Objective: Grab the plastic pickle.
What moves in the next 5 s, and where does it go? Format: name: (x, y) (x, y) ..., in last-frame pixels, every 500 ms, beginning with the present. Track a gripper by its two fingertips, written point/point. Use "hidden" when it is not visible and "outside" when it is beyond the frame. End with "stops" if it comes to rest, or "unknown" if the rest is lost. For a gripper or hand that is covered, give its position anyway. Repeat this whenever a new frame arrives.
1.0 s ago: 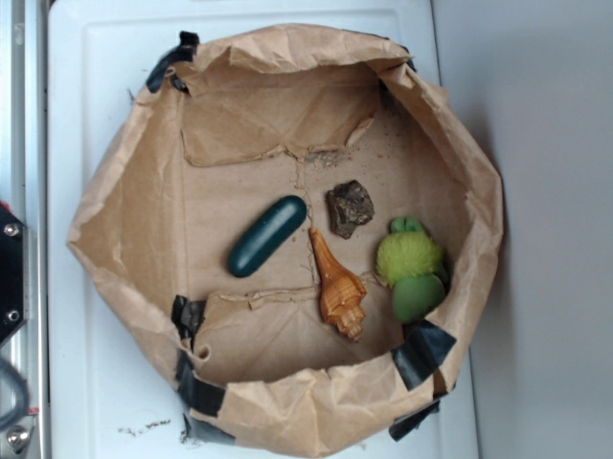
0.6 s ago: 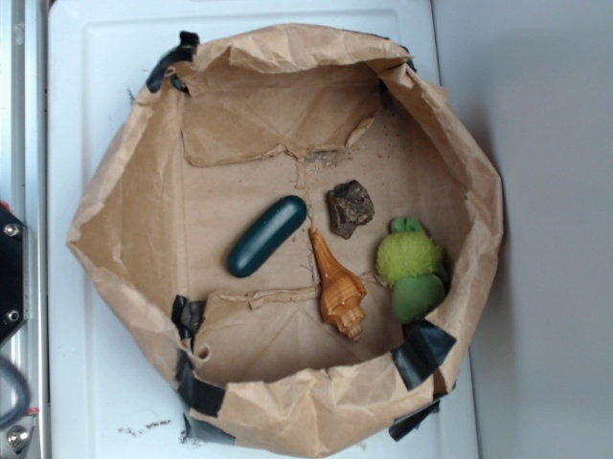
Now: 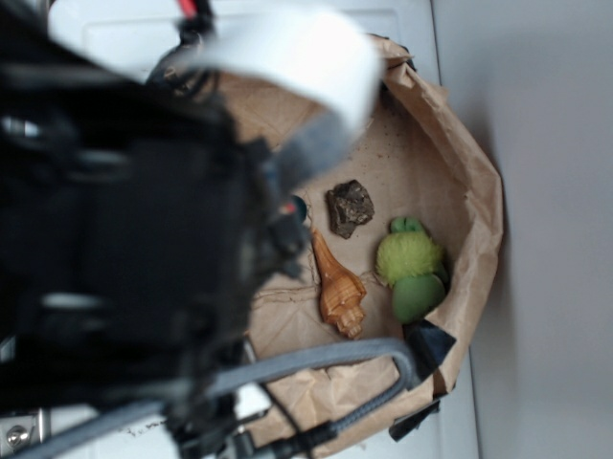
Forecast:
dark green plastic pickle: (266, 236) hidden (266, 236) (266, 236) (266, 236) hidden hidden (228, 215) (216, 181) hidden hidden
orange spiral seashell: (339, 289) (339, 289) (339, 289) (339, 289) (339, 289) (360, 297) (370, 296) (359, 288) stops
black robot gripper: (216, 349)/(203, 163) (248, 341)/(230, 163) (320, 281)/(308, 161) (332, 278)/(323, 162) (331, 279)/(322, 168) (323, 289)/(320, 186) (341, 293)/(341, 201) (341, 266)/(336, 167) (332, 252)/(326, 145) (279, 254)/(276, 144) (267, 251)/(266, 145)

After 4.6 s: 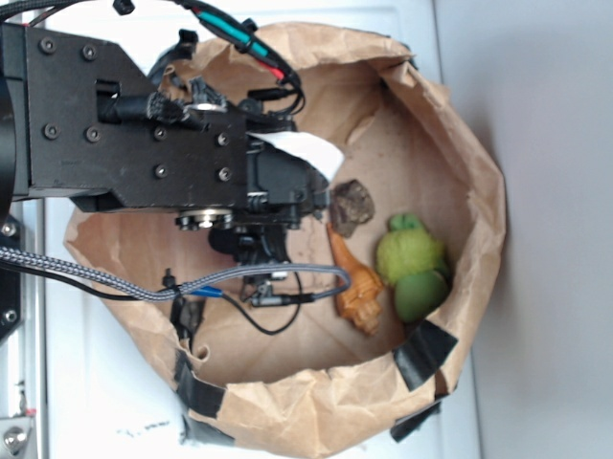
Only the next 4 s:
dark green plastic pickle: hidden hidden hidden (216, 181) (216, 181) (216, 181) (216, 181) (199, 178) (190, 177)
black robot gripper: (268, 254)/(266, 143) (266, 250)/(266, 146) (265, 246)/(266, 148) (263, 242)/(266, 151) (226, 216)/(241, 140) (210, 218)/(229, 141) (216, 226)/(228, 149) (218, 220)/(229, 149) (218, 216)/(230, 149)

